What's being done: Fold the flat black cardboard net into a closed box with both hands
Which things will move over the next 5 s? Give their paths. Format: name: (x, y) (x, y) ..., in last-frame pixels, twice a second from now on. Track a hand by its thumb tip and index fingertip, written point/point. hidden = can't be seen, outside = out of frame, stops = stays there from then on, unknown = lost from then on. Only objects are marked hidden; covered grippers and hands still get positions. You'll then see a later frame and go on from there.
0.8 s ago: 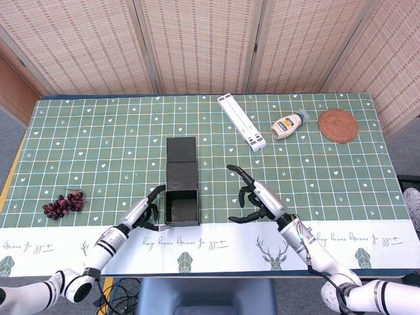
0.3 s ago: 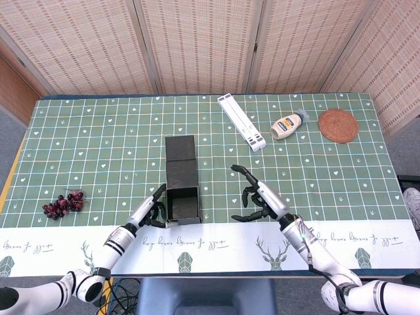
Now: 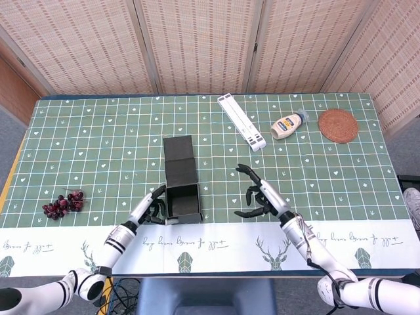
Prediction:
black cardboard box: (182, 182) (186, 183) (199, 197) (200, 212) (192, 210) (184, 203) (180, 205) (179, 208) (174, 210) (170, 211) (169, 208)
left robot hand: (176, 221)/(165, 186) (175, 229)/(167, 189) (181, 239)/(180, 197) (182, 235)/(188, 195) (177, 221)/(182, 184) (172, 215)/(172, 175) (168, 219)/(168, 176) (167, 222)/(166, 179) (160, 224)/(160, 181) (154, 224)/(155, 180) (147, 222)/(148, 177)
right robot hand: (234, 213)/(236, 169) (222, 202)/(226, 166) (212, 191)/(209, 154) (199, 198)/(187, 163) (189, 210)/(179, 178) (190, 213)/(180, 185) (192, 213)/(175, 185) (189, 215)/(169, 184) (183, 216)/(164, 185) (180, 217)/(162, 187) (178, 215)/(163, 191)

